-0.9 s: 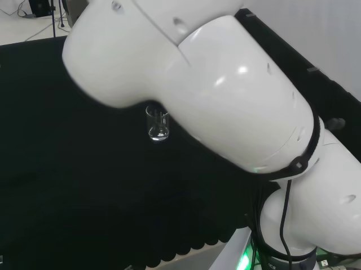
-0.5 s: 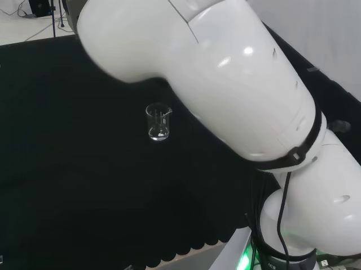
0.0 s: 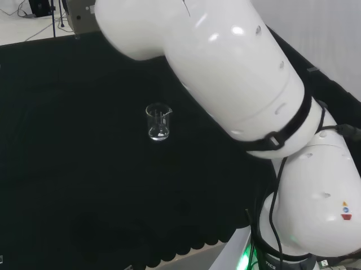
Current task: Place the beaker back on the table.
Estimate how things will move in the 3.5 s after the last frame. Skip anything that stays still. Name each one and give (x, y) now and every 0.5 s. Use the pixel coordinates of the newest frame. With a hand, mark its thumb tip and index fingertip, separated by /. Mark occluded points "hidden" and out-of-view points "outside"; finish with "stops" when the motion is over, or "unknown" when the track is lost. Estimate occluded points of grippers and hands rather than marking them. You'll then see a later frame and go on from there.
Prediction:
clear glass beaker: hidden (182, 78) (177, 83) (174, 87) stops
robot hand: (197, 70)/(196, 53) (184, 81)/(184, 62) (176, 88)/(177, 68) (172, 91)/(173, 70) (170, 93)/(171, 72) (171, 95)/(173, 73) (178, 95)/(180, 72) (179, 96)/(183, 73)

